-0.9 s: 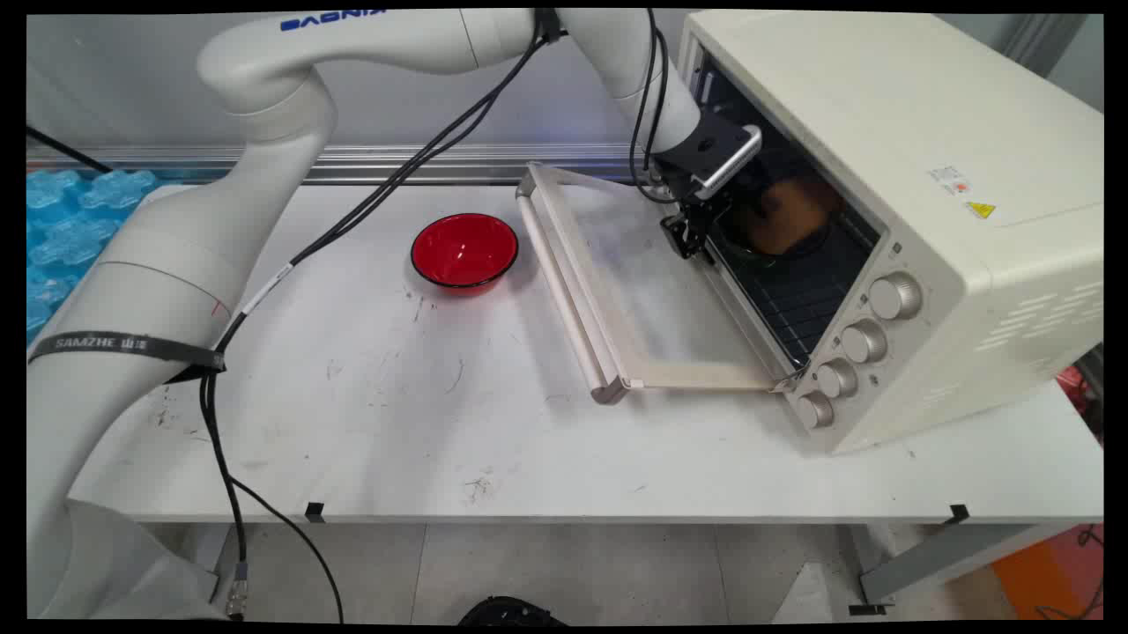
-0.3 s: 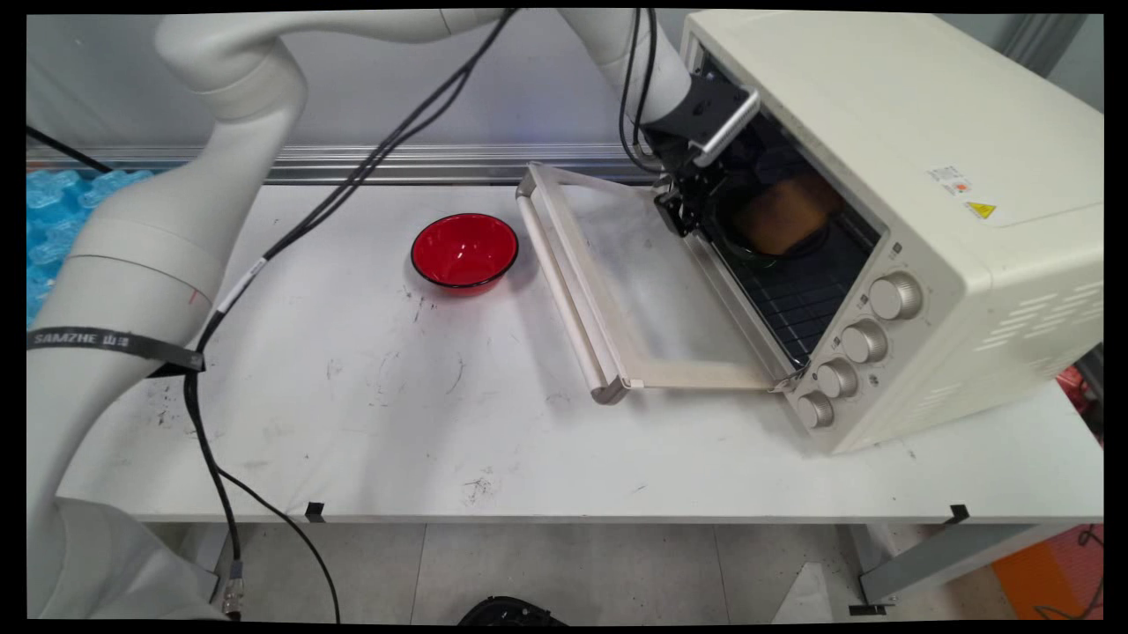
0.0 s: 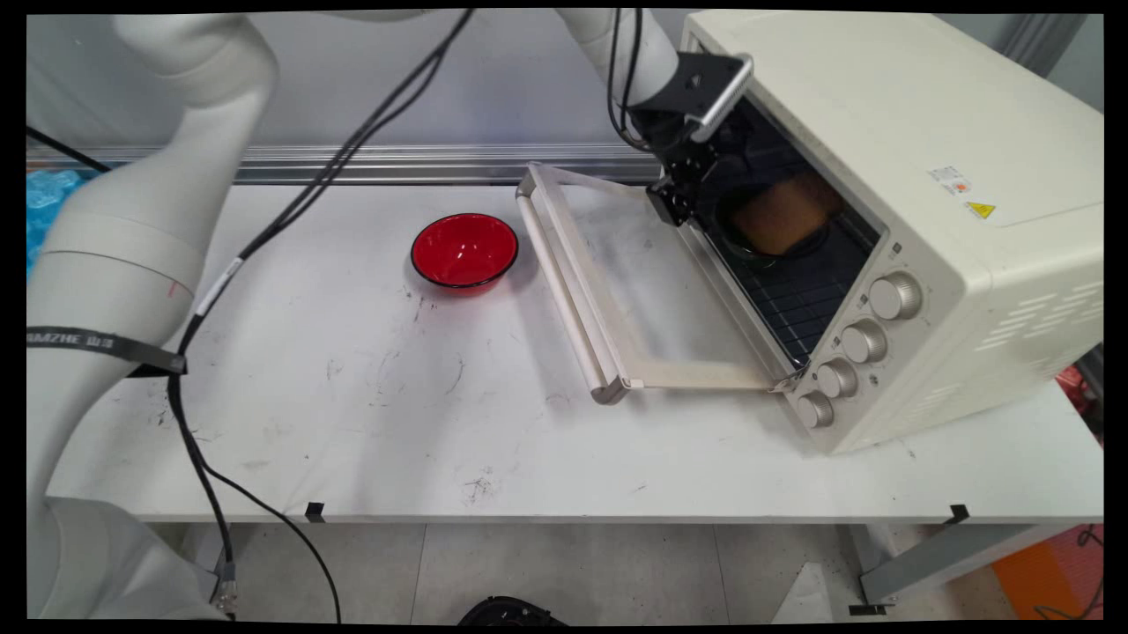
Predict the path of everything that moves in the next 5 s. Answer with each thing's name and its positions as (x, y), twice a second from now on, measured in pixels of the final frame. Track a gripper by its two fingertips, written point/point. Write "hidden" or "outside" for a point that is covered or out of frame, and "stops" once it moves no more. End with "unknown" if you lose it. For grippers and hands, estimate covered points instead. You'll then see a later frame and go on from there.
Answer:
black robot gripper: (691, 225)/(719, 174) (669, 210)/(708, 153) (657, 190)/(694, 127) (635, 189)/(638, 123) (573, 217)/(569, 154) (534, 244)/(529, 196) (530, 264)/(529, 231) (527, 284)/(530, 266) (530, 296)/(535, 287) (543, 296)/(546, 287) (555, 292)/(556, 283)

